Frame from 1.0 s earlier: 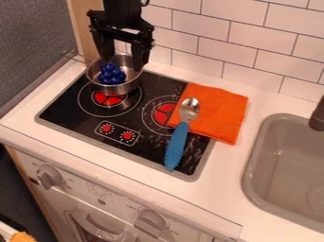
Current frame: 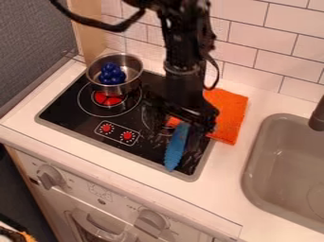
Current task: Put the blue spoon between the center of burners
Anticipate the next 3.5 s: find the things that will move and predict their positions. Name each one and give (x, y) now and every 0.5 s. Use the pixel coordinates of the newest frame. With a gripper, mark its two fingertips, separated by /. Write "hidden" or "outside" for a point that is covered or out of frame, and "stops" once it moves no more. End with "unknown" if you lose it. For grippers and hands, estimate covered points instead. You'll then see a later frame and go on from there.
spoon with blue handle: (181, 133) (181, 133) (180, 133) (172, 113) (143, 87) (129, 98) (130, 101) (135, 104)
black robot gripper: (154, 137)/(191, 151) (156, 146)/(187, 157) (158, 154)/(183, 163) (147, 137)/(170, 145) (120, 109)/(141, 116) (105, 115)/(125, 124) (105, 120)/(125, 129) (109, 123)/(128, 132)

